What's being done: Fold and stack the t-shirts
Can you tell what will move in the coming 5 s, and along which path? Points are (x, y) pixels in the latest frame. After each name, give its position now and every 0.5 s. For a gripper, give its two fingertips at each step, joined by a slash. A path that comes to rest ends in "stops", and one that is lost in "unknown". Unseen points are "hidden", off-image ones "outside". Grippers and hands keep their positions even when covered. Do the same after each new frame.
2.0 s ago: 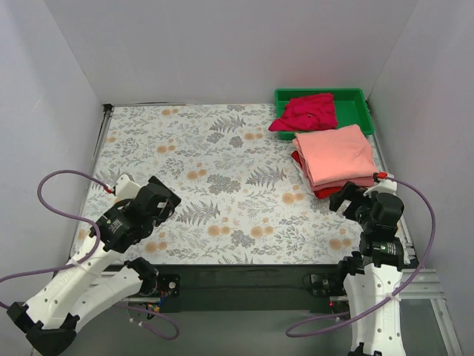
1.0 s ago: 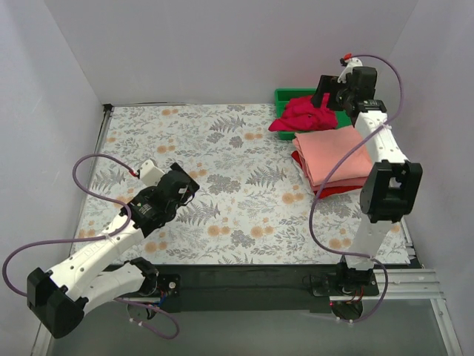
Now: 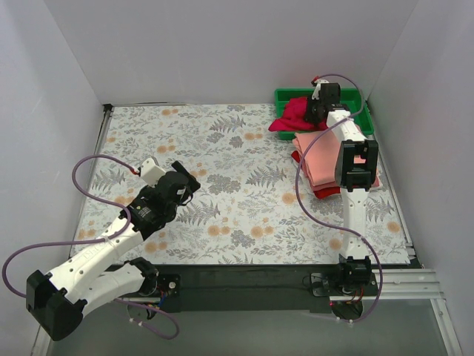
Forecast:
crimson t-shirt: (306, 114) (301, 112) (241, 105) (231, 185) (230, 188) (230, 188) (231, 188) (230, 187) (228, 186) (216, 175) (207, 150)
robot's left gripper: (172, 194)/(194, 177) (172, 196)/(193, 178) (165, 207)/(183, 187) (163, 221)/(182, 199) (162, 232)/(183, 211) (165, 228)/(180, 207) (177, 217)/(178, 216) (172, 208)/(173, 207) (170, 206)/(171, 204) (158, 178)/(158, 177) (74, 119)/(74, 118)
robot's right gripper: (304, 119)/(307, 119) (304, 99)/(304, 99) (244, 68)/(244, 68) (263, 154)/(285, 148) (265, 200)/(286, 191) (267, 212)/(288, 202) (269, 212)/(291, 203) (257, 207)/(276, 197) (256, 196)/(267, 191) (271, 168)/(271, 168) (305, 117)/(305, 117)

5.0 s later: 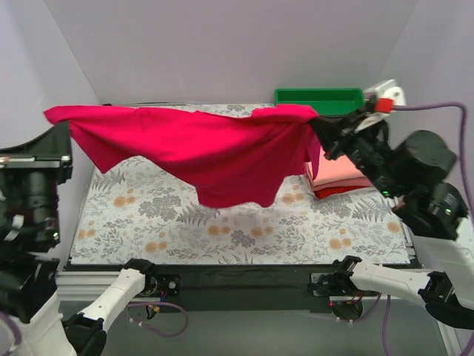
crimson t-shirt: (206, 148) (220, 174) (223, 178) (215, 161) (214, 160) (212, 176) (209, 193) (209, 197) (209, 197) (205, 193) (189, 188)
robot's left gripper: (65, 119)/(65, 117) (47, 104)/(47, 102) (115, 204)/(121, 189) (124, 167)/(133, 143) (172, 169)/(187, 152) (174, 204)/(189, 185) (187, 258)/(210, 245) (197, 188)/(220, 171) (190, 150)/(211, 140) (178, 145)/(196, 132) (136, 160)/(147, 140)
robot's right gripper: (310, 115)/(310, 115) (305, 95)/(305, 95) (238, 145)/(257, 137) (241, 160)/(261, 150) (239, 205)/(258, 195) (249, 211)/(269, 204) (266, 223)/(288, 215) (273, 211)/(296, 206) (271, 201)/(293, 198) (261, 184)/(283, 181) (248, 162)/(267, 157)

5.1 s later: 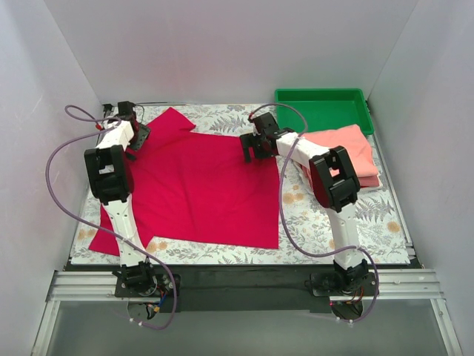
crimson t-shirt: (187, 187) (194, 180) (195, 179) (195, 179) (197, 181) (199, 183) (199, 183) (199, 183) (199, 183) (196, 180) (197, 173)
robot's left gripper: (136, 160)/(147, 141) (139, 161)/(147, 140) (148, 167)/(159, 146) (148, 151)/(162, 132) (150, 139)/(165, 123) (146, 138)/(160, 122) (133, 143)/(148, 120) (151, 221)/(165, 197) (152, 186)/(167, 165) (154, 176)/(169, 160) (153, 170)/(170, 154)
robot's right gripper: (247, 161)/(267, 156) (252, 142)/(271, 138) (249, 150)/(269, 143) (241, 191)/(261, 182) (254, 203)/(274, 195) (256, 204)/(277, 197) (264, 189)/(286, 184) (267, 211)/(288, 206) (248, 161)/(269, 156) (251, 155)/(270, 149) (251, 144)/(269, 138)

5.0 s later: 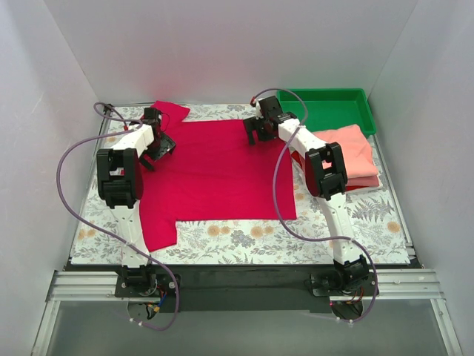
robot's left gripper: (153, 170)/(170, 154) (150, 173)/(166, 154) (150, 245)/(162, 218) (149, 259)/(161, 237) (153, 261)/(163, 241) (158, 252)/(163, 241) (159, 245)/(160, 244) (153, 244)/(153, 243) (149, 246)/(150, 244) (146, 246)/(146, 244) (143, 242)/(144, 240)
robot's right gripper: (251, 144)/(269, 138) (257, 143)/(277, 136) (276, 191)/(298, 186) (277, 193)/(298, 188) (277, 194)/(298, 188) (279, 199)/(300, 193) (282, 212)/(302, 206) (284, 220)/(304, 216) (287, 216)/(292, 216) (288, 222)/(288, 222) (288, 230)/(288, 230)

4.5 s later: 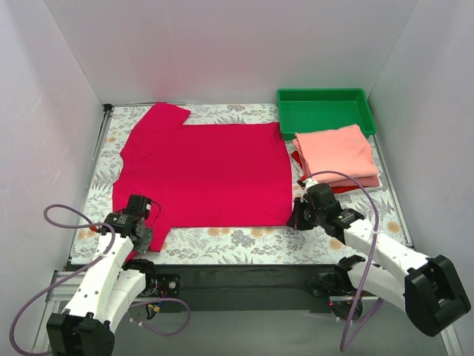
crimson t-shirt: (196, 177) (199, 173) (203, 170) (207, 162) (207, 159) (206, 159) (205, 159) (206, 171) (214, 177) stops
robot's left gripper: (145, 246)/(146, 245) (143, 240)/(144, 238) (146, 201)/(147, 200) (151, 167)/(152, 166) (156, 155)/(157, 154) (153, 156)/(165, 144) (167, 178)/(178, 165) (164, 202)/(174, 187) (158, 213)/(167, 196) (162, 205)/(171, 191) (165, 198)/(169, 190)
robot's right gripper: (288, 223)/(288, 223) (288, 229)/(288, 229) (285, 201)/(285, 201) (287, 184)/(287, 184) (287, 174)/(287, 174) (280, 165)/(293, 164) (258, 184)/(277, 181) (263, 199)/(281, 196) (272, 220)/(291, 216) stops

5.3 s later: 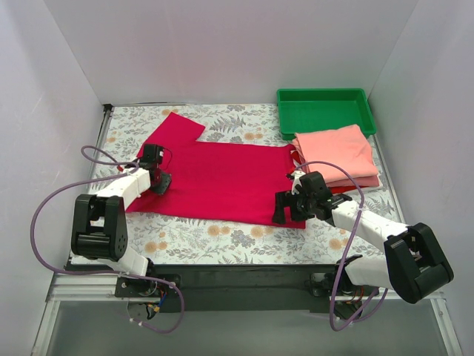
crimson t-shirt: (215, 178) (214, 177) (213, 177) (213, 177) (213, 177) (214, 177) (214, 177) (215, 178) (215, 178) (213, 179) (206, 194)
robot's left gripper: (166, 189)/(167, 187) (163, 183)/(165, 180) (161, 187)/(165, 180) (162, 185)/(165, 178) (165, 182)/(166, 180) (161, 169)/(162, 167) (145, 162)/(146, 160) (140, 157)/(142, 153) (144, 172)/(154, 154) (149, 195)/(158, 176) (141, 226)/(144, 202)

